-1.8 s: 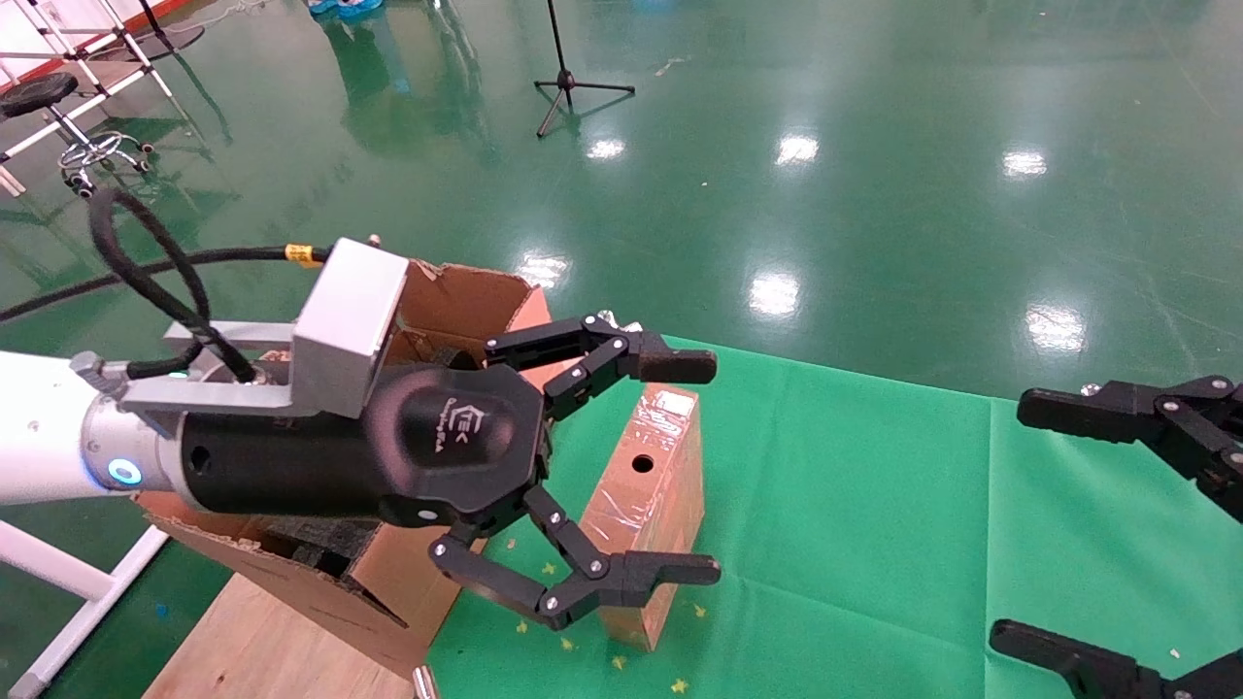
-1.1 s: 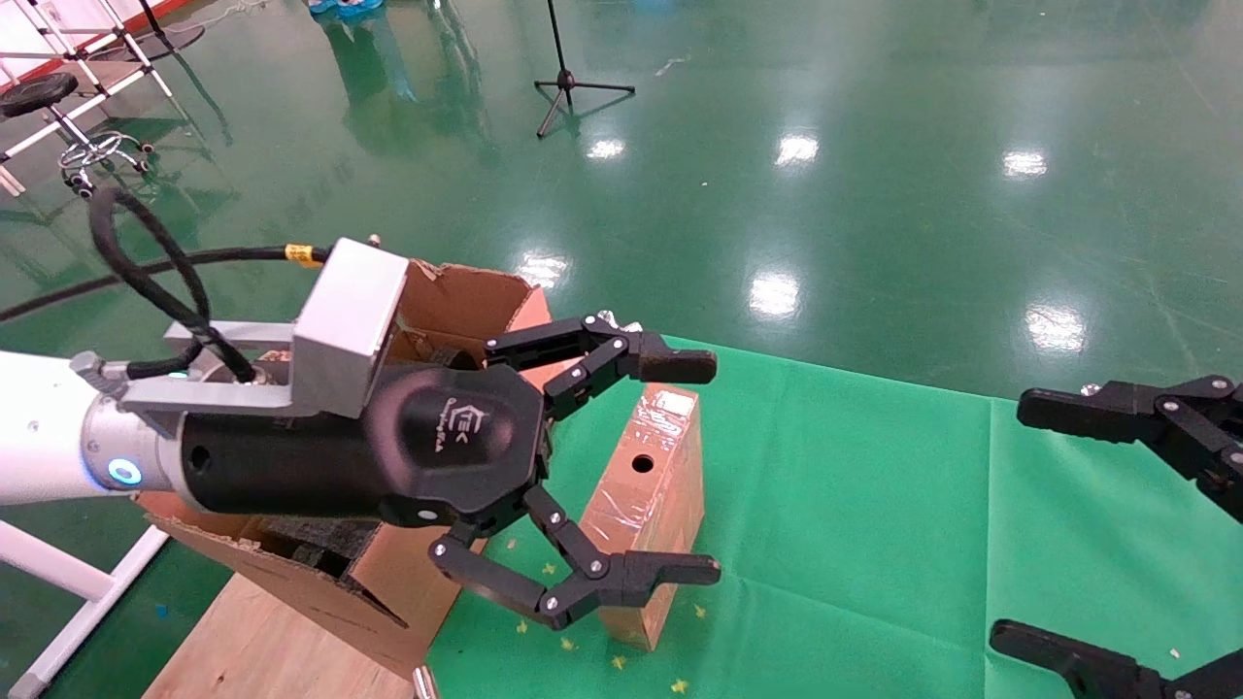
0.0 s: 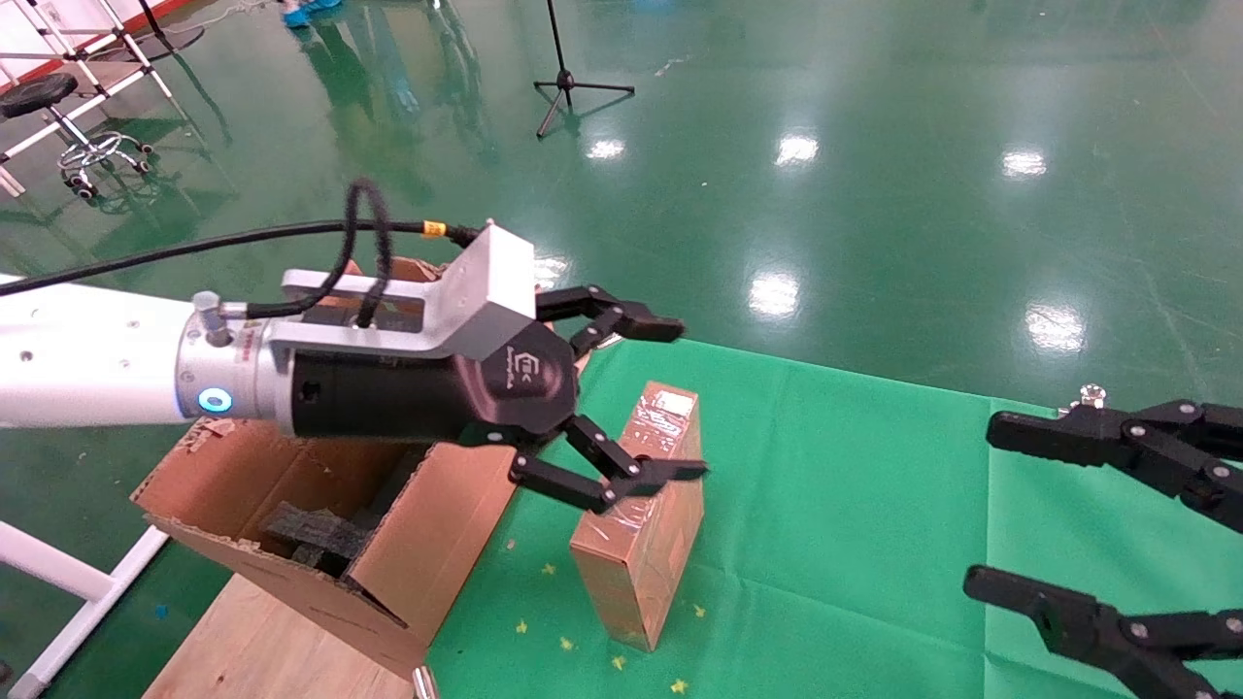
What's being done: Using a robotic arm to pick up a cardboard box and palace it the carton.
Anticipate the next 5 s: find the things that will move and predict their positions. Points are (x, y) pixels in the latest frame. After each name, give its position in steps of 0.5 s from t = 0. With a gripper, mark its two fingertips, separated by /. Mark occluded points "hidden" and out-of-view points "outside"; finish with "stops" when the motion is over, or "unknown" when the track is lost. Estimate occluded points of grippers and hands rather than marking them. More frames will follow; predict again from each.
small taped cardboard box: (641, 515) (641, 515) (641, 515) (641, 515) (641, 515) (641, 515) (641, 515) (641, 515) (626, 499) (529, 449) (342, 383)
robot's left gripper: (740, 503)/(727, 374) (750, 469)/(731, 358) (772, 445)/(743, 347) (752, 415)/(708, 333) (729, 405)/(665, 348) (733, 487)/(662, 436) (726, 511)/(656, 457) (726, 509)/(662, 460) (704, 485)/(665, 454) (566, 341)/(552, 325) (323, 242)/(309, 229)

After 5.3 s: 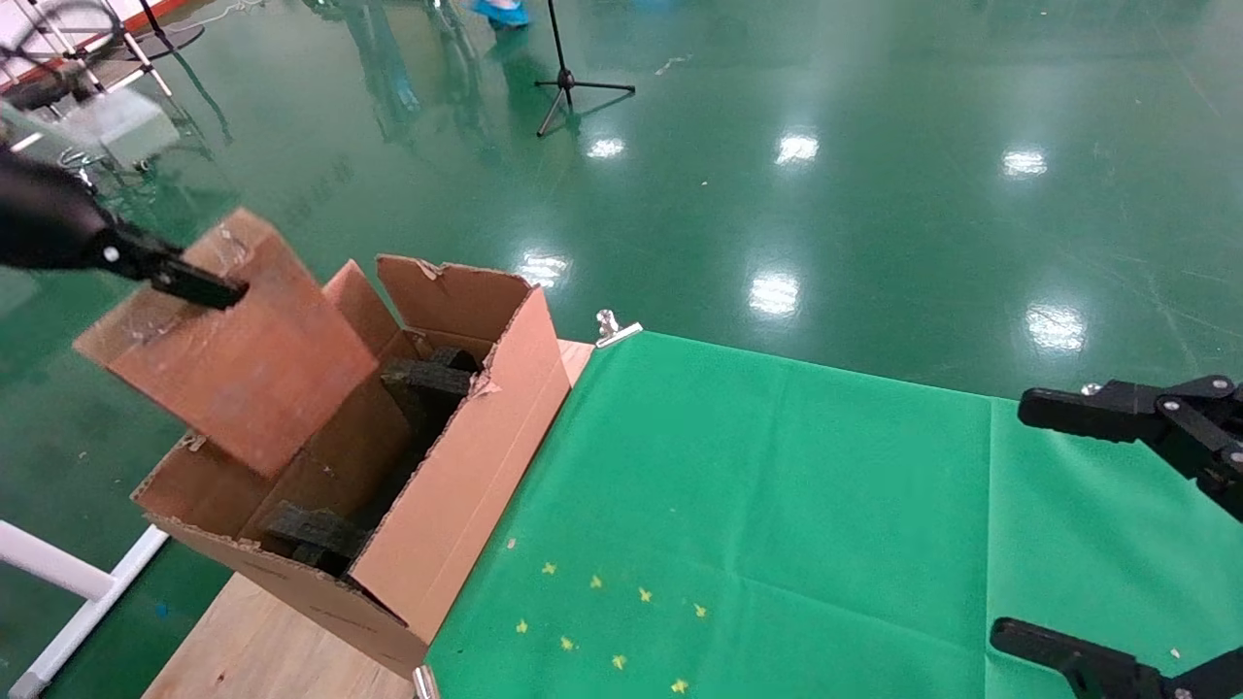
small taped cardboard box: (229, 344) (270, 374) (286, 382) (307, 424) (328, 466) (335, 464) (383, 489) stops
robot's left gripper: (292, 302)/(279, 291) (301, 315)/(287, 307) (319, 343)/(307, 337) (348, 416)/(337, 411) (373, 456)/(363, 452) (378, 450)/(364, 444) (384, 380)/(353, 366) (401, 335)/(354, 308) (496, 349)/(451, 314) (599, 368)/(561, 320) (690, 415)/(660, 334)

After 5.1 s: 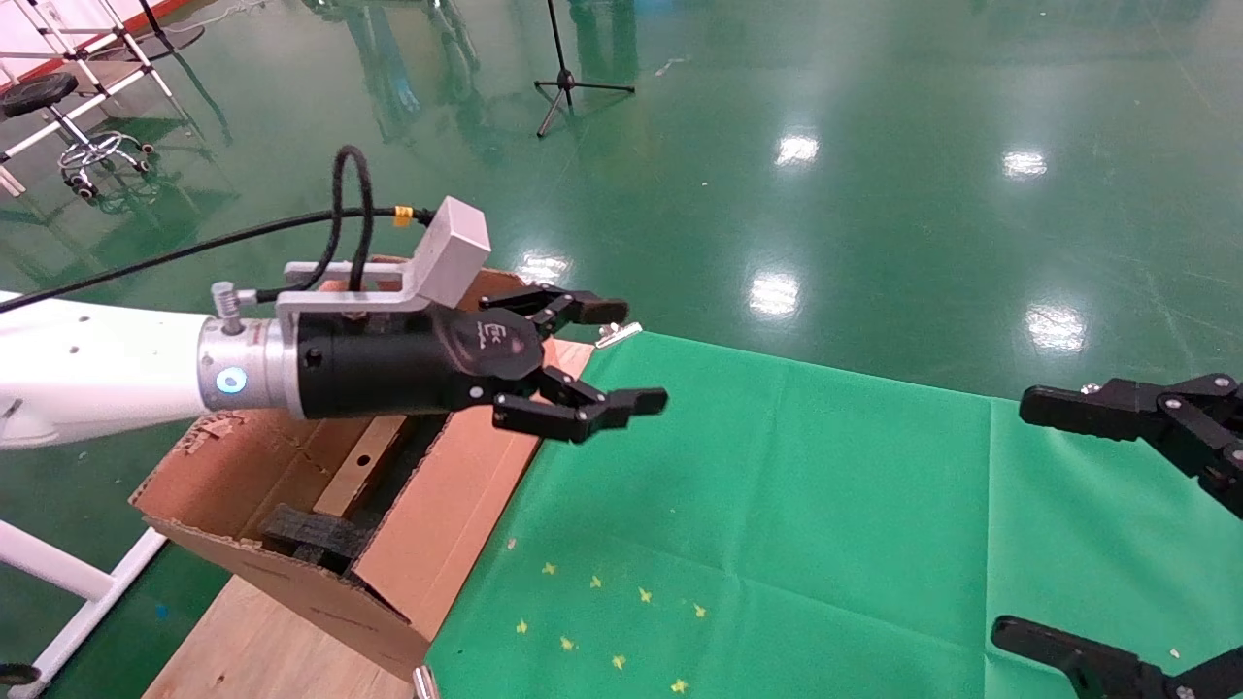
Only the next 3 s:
robot's left gripper: (707, 433)/(679, 341) (768, 609)/(762, 422) outside/(780, 467) (773, 675)/(775, 454) (773, 666)/(774, 449) stops

